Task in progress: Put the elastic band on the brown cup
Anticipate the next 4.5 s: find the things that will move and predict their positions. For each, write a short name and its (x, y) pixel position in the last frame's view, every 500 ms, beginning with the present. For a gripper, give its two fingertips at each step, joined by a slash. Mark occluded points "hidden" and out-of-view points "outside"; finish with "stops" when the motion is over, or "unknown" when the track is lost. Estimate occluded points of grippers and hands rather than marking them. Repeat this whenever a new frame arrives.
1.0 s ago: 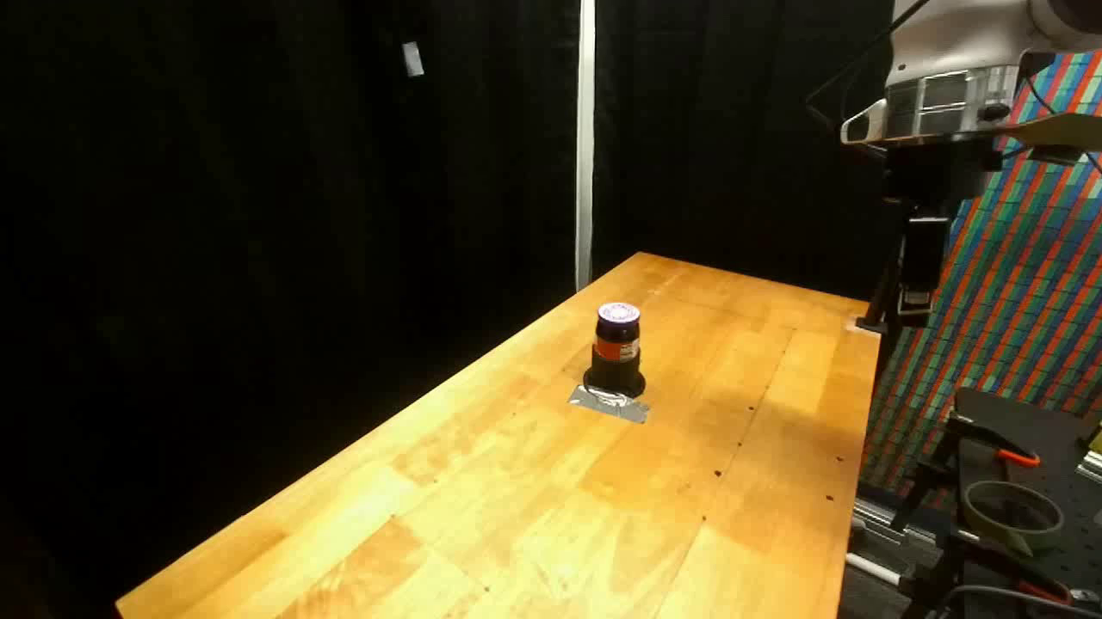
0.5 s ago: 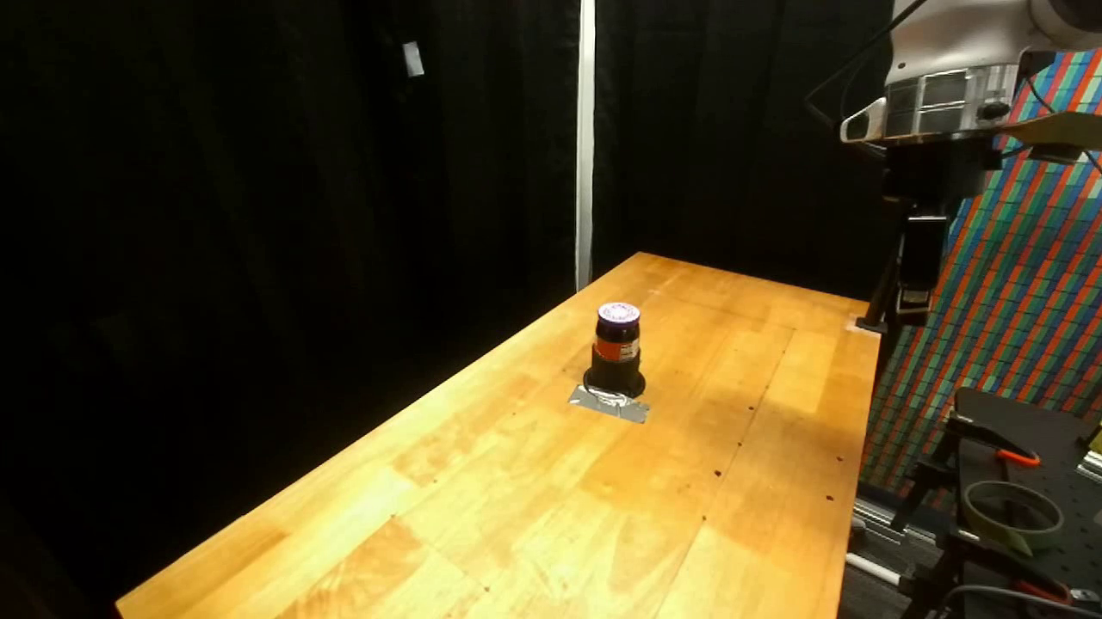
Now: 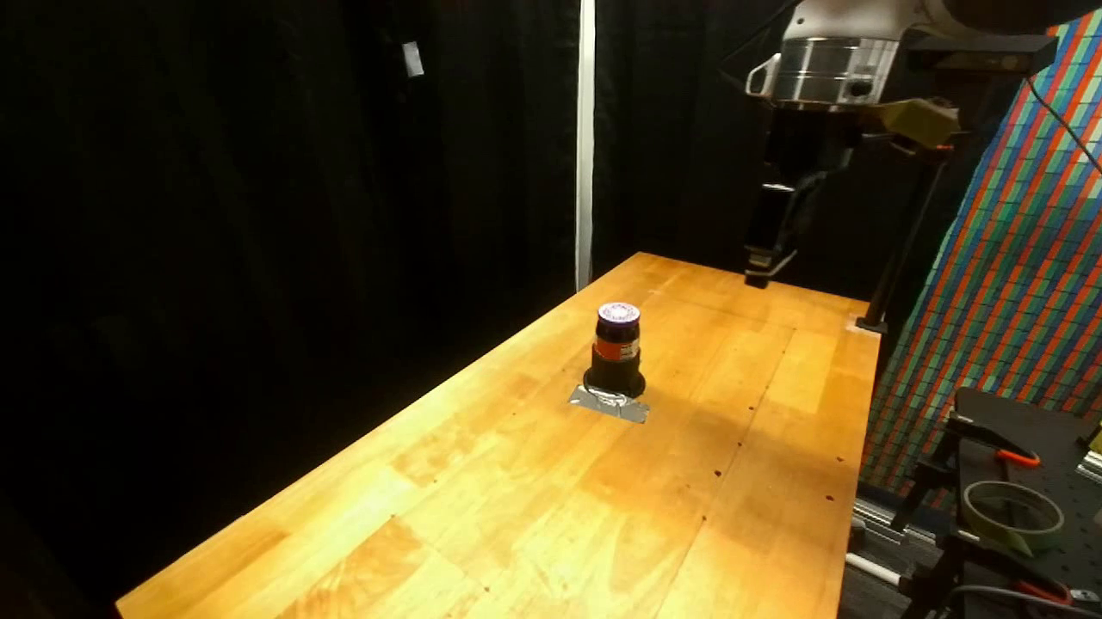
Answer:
thin elastic band: (768, 268) (647, 255) (603, 283) (604, 306) (614, 318) (624, 325) (632, 331) (627, 337) (622, 335) (617, 339)
gripper: (779, 261)/(756, 284) (663, 245)/(626, 271) (617, 275)/(581, 296) (617, 302)/(583, 322) (636, 314)/(602, 335) (644, 319)/(609, 338) (661, 330)/(626, 347) (656, 342)/(631, 352) (640, 343)/(637, 344) (644, 319)/(640, 320)

